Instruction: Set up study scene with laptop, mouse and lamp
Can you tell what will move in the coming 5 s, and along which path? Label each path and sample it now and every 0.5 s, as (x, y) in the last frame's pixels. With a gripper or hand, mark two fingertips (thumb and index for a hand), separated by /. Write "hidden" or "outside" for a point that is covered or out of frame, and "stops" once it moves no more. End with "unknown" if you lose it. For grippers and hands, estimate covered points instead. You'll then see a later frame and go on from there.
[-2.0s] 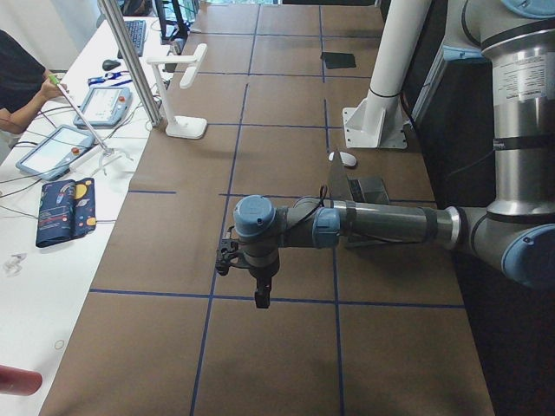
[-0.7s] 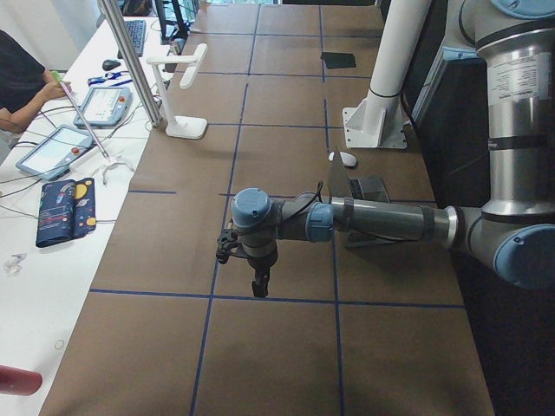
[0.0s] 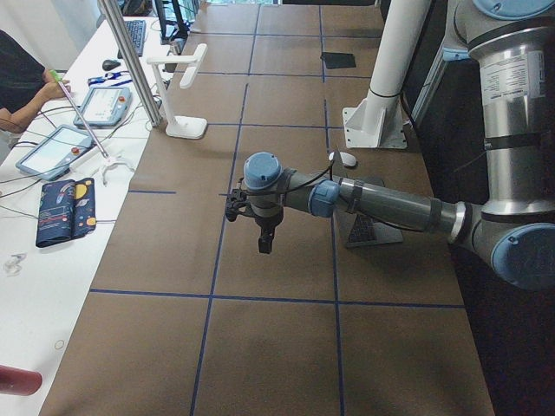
grey laptop: (361, 206) (361, 206) (361, 206) (361, 206) (361, 206) (361, 206) (361, 206) (361, 206) (363, 207) (347, 203) (313, 195)
robot's left gripper: (270, 248)/(275, 221) (295, 208)/(288, 185) (327, 179)/(309, 162) (340, 171)/(316, 160) (352, 174)/(325, 167) (358, 178)/(332, 174) (361, 175)/(335, 174) (359, 177)/(335, 177) (348, 176)/(342, 176) (332, 172)/(330, 172) (296, 158)/(295, 157)

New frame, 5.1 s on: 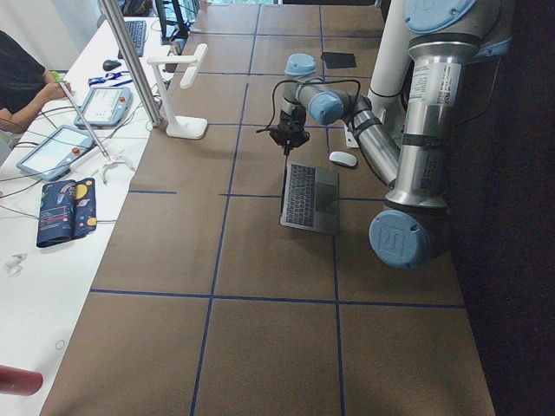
grey laptop: (306, 193) (273, 164) (257, 138) (255, 130) stops
robot's left gripper: (286, 154)/(285, 154) (251, 127)/(250, 127) (240, 100)/(239, 100) (241, 94)/(240, 93) (239, 94)/(238, 94) (238, 94)/(237, 94) (237, 97)/(235, 97) (238, 96)/(226, 93) (250, 94)/(229, 88) (263, 97)/(242, 90) (268, 96)/(248, 86)
robot's right gripper: (296, 2)/outside (295, 2)/outside (296, 3)/outside (297, 4)/outside (297, 4)/outside (297, 4)/outside (297, 4)/outside (296, 4)/outside (294, 7)/(292, 2) (296, 23)/(297, 19) (308, 39)/(311, 34)

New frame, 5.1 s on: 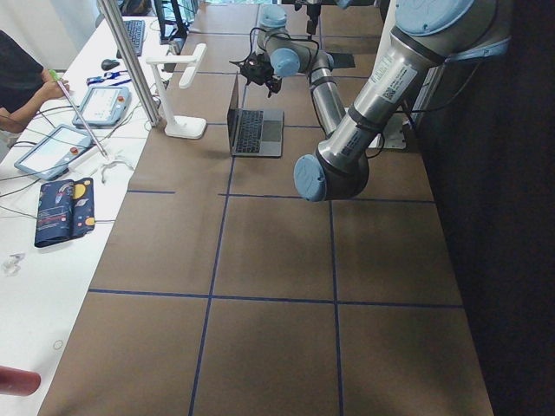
black mouse pad: (338, 60) (338, 60) (339, 60) (339, 60) (339, 61) (334, 62) (324, 64) (301, 73) (277, 81) (257, 89) (255, 91)
robot's left gripper: (269, 97)/(250, 86) (275, 105)/(259, 90) (275, 106)/(260, 91) (276, 105)/(260, 90) (276, 105)/(260, 90) (276, 105)/(260, 90) (277, 108)/(261, 93) (279, 113)/(262, 98) (282, 117)/(266, 102) (284, 118)/(269, 103) (291, 124)/(275, 109)
robot's right gripper: (310, 40)/(314, 34) (319, 49)/(323, 42) (324, 56)/(327, 49) (326, 57)/(328, 53) (327, 56)/(327, 54) (327, 57)/(327, 57) (312, 60)/(312, 60) (279, 70)/(279, 70) (251, 78)/(251, 78) (245, 79)/(245, 79) (241, 74)/(246, 71)

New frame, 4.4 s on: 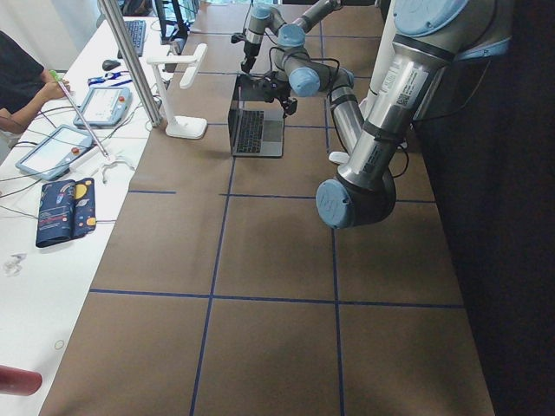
robot's left gripper: (284, 118)/(268, 103) (289, 123)/(273, 108) (297, 128)/(285, 113) (310, 138)/(305, 121) (332, 147)/(332, 131) (340, 149)/(345, 135) (338, 155)/(346, 142) (339, 161)/(347, 148) (338, 163)/(345, 150) stops
robot's right gripper: (245, 79)/(245, 79) (242, 77)/(246, 74) (237, 57)/(245, 53) (240, 44)/(246, 40) (246, 39)/(251, 35) (248, 37)/(254, 33) (251, 35)/(256, 32) stops

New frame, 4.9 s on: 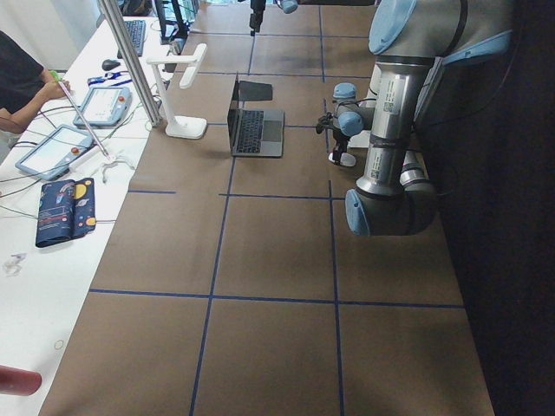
white computer mouse: (343, 159) (339, 153) (332, 140) (314, 117) (296, 98) (284, 89) (275, 86) (266, 85) (259, 86) stops
robot's left gripper: (338, 164)/(344, 152) (338, 162)/(343, 154) (329, 146)/(333, 137) (311, 122)/(315, 112) (294, 102)/(297, 94) (278, 91)/(280, 83) (272, 91)/(274, 83) (264, 88)/(265, 80) (258, 91)/(259, 83) (257, 92)/(259, 82) (256, 89)/(258, 75)

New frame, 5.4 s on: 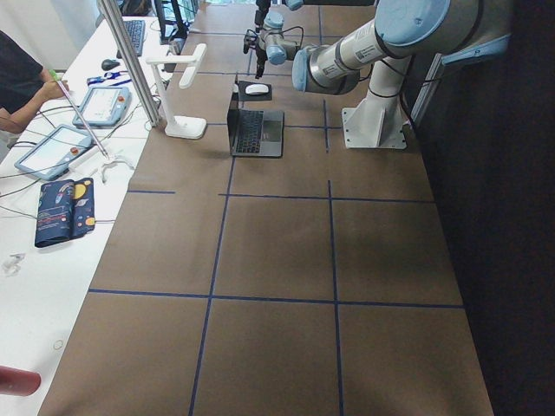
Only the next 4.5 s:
hand on the left: (47, 74)/(52, 80) (26, 56)/(27, 61) (5, 39)/(1, 42) (2, 41)/(0, 45) (2, 41)/(0, 46) (3, 40)/(0, 44) (3, 40)/(0, 44) (3, 41)/(0, 44) (5, 43)/(0, 47) (7, 48)/(1, 52)
robot's left gripper: (258, 78)/(259, 64) (263, 74)/(264, 60) (265, 88)/(268, 72) (256, 115)/(263, 98) (231, 162)/(244, 146) (207, 211)/(225, 193) (233, 278)/(244, 250) (235, 288)/(242, 258) (250, 295)/(254, 265) (251, 291)/(255, 261)
robot's right gripper: (259, 33)/(264, 29) (260, 28)/(265, 25) (263, 22)/(267, 18) (269, 16)/(272, 11) (273, 10)/(274, 4) (275, 11)/(276, 5) (279, 8)/(278, 2) (281, 8)/(280, 1) stops

